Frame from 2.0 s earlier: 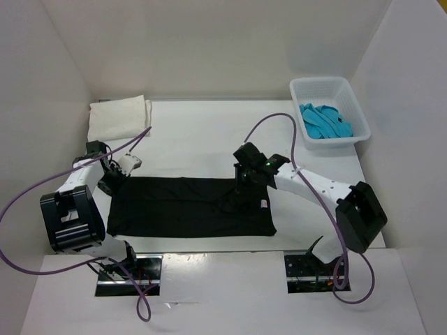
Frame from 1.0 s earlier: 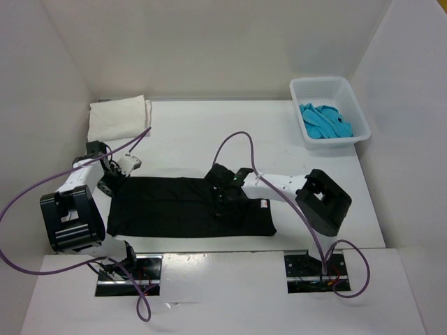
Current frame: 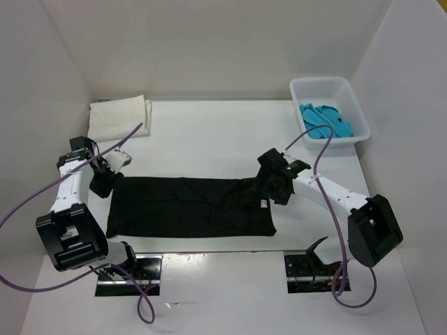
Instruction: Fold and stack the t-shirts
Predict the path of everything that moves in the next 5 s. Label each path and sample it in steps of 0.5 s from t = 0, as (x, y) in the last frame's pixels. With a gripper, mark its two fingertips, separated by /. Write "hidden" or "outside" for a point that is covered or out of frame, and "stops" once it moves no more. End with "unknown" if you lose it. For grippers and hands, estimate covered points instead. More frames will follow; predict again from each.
black t-shirt: (191, 207) (191, 207) (191, 207) (190, 198) (205, 171) (205, 171) (205, 171) (206, 172) (212, 177) (219, 183) (219, 183)
robot's left gripper: (99, 187)/(109, 195) (107, 170)/(120, 176) (106, 177)/(120, 183) (94, 183)/(110, 188) (96, 185)/(111, 190) (100, 173)/(118, 180) (106, 176)/(125, 183) (102, 176)/(122, 186) (115, 167)/(132, 182) (186, 190)/(180, 214) (192, 225)/(173, 239)
robot's right gripper: (256, 193)/(275, 201) (264, 215)/(282, 230) (270, 229)/(270, 229) (269, 187)/(269, 187) (248, 112)/(266, 118) (230, 124)/(257, 125) (219, 216)/(233, 217) (196, 225)/(210, 226) (229, 237)/(229, 237) (236, 234)/(251, 239) (239, 234)/(255, 240)

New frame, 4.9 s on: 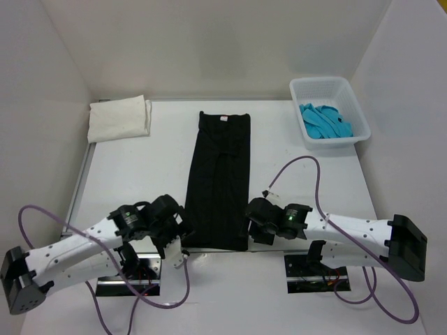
black t-shirt: (219, 183) (219, 183) (219, 183) (220, 176) (220, 169) (221, 162) (221, 158) (221, 155) stops
robot's left gripper: (190, 220)/(172, 235) (192, 238)/(175, 245) (189, 242)/(187, 242) (191, 241)/(191, 241) (193, 215)/(193, 215) (195, 177)/(195, 177) (198, 158)/(198, 158) (197, 155)/(197, 155) (195, 152)/(195, 152) (193, 150)/(194, 152) (189, 145)/(192, 152)
robot's right gripper: (238, 233)/(254, 239) (240, 236)/(256, 242) (241, 240)/(257, 246) (245, 248)/(245, 248) (240, 221)/(240, 221) (246, 178)/(246, 178) (246, 162)/(246, 162) (247, 155)/(247, 155) (243, 152)/(249, 154) (243, 146)/(255, 149) (253, 151)/(253, 151)

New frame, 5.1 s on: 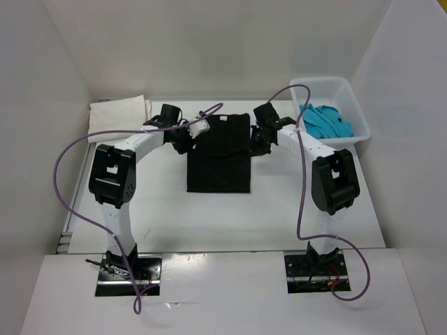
robot's left gripper: (188, 144)/(191, 151) (185, 142)/(191, 150) (188, 152)/(195, 158) (195, 157)/(195, 157) (205, 144)/(205, 144) (197, 143)/(199, 145) (188, 147)/(194, 153) (181, 167)/(187, 174) (183, 140)/(192, 147) (186, 159)/(194, 163) (195, 159)/(195, 159)
robot's right gripper: (250, 155)/(250, 155) (238, 153)/(249, 155) (238, 147)/(250, 147) (244, 149)/(245, 149) (249, 147)/(249, 147) (244, 141)/(258, 143) (247, 151)/(251, 152) (249, 142)/(249, 142) (248, 141)/(258, 144) (247, 145)/(257, 148) (246, 145)/(257, 148)

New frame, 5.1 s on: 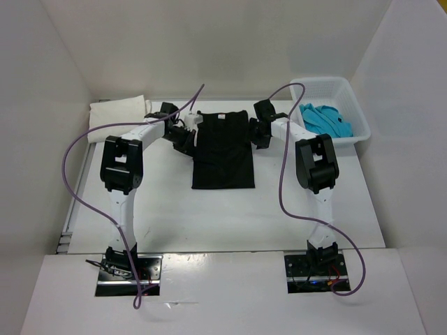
black t-shirt: (223, 151) (223, 151) (223, 151) (223, 151) (223, 153) (224, 171) (224, 184) (226, 172) (227, 161) (229, 152) (229, 147)
robot's left gripper: (196, 156)/(196, 156) (192, 146)/(198, 150) (178, 144)/(191, 156) (185, 178)/(195, 186) (200, 190)/(200, 190) (188, 199)/(188, 199) (184, 196)/(184, 196) (198, 152)/(198, 152) (202, 134)/(202, 134) (208, 125)/(208, 125) (201, 128)/(209, 131)
robot's right gripper: (246, 145)/(256, 148) (244, 143)/(260, 147) (249, 162)/(269, 167) (248, 180)/(257, 183) (249, 188)/(249, 188) (249, 210)/(249, 210) (247, 215)/(247, 215) (254, 177)/(254, 177) (256, 161)/(256, 161) (258, 150)/(258, 150) (265, 130)/(269, 132)

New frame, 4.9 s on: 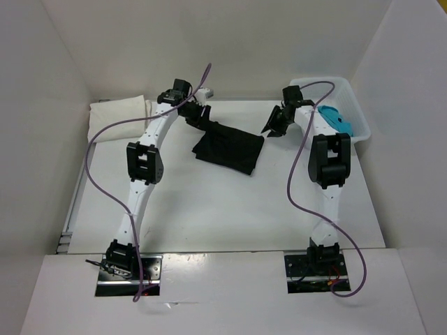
black t-shirt: (229, 147) (229, 147) (229, 147) (226, 145) (226, 144) (227, 145) (228, 146) (227, 146) (199, 130) (170, 118) (134, 114)
robot's left gripper: (204, 127)/(211, 130) (194, 118)/(202, 123) (212, 124)/(220, 132) (197, 116)/(211, 125) (189, 138)/(201, 144) (193, 135)/(206, 140) (205, 142)/(213, 146) (211, 145)/(211, 145) (184, 121)/(184, 121) (154, 100)/(154, 100) (113, 91)/(113, 91)
robot's right gripper: (262, 132)/(267, 136) (249, 134)/(249, 134) (254, 137)/(254, 137) (256, 126)/(256, 126) (264, 125)/(266, 125) (266, 136)/(268, 137) (267, 136)/(268, 136) (270, 131)/(273, 132) (271, 131)/(274, 131) (272, 135)/(275, 136) (273, 135)/(275, 136)

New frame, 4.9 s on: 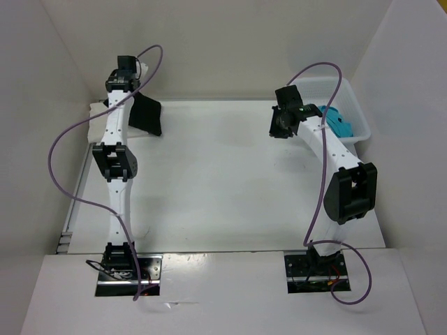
black t-shirt: (138, 113) (115, 117) (108, 119) (106, 119) (105, 119) (105, 119) (105, 119) (105, 119) (104, 119) (105, 120) (118, 122)
robot's left gripper: (121, 97)/(121, 97) (103, 102)/(103, 102) (85, 121)/(89, 122) (68, 114)/(77, 118) (91, 87)/(107, 94) (116, 116)/(129, 122) (125, 120)/(138, 125) (124, 122)/(135, 127) (127, 124)/(127, 124) (130, 122)/(130, 122) (141, 113)/(142, 113)
robot's right gripper: (272, 135)/(275, 136) (271, 135)/(274, 135) (268, 133)/(271, 133) (265, 131)/(268, 131) (261, 133)/(265, 134) (261, 140)/(266, 141) (263, 149)/(267, 150) stops

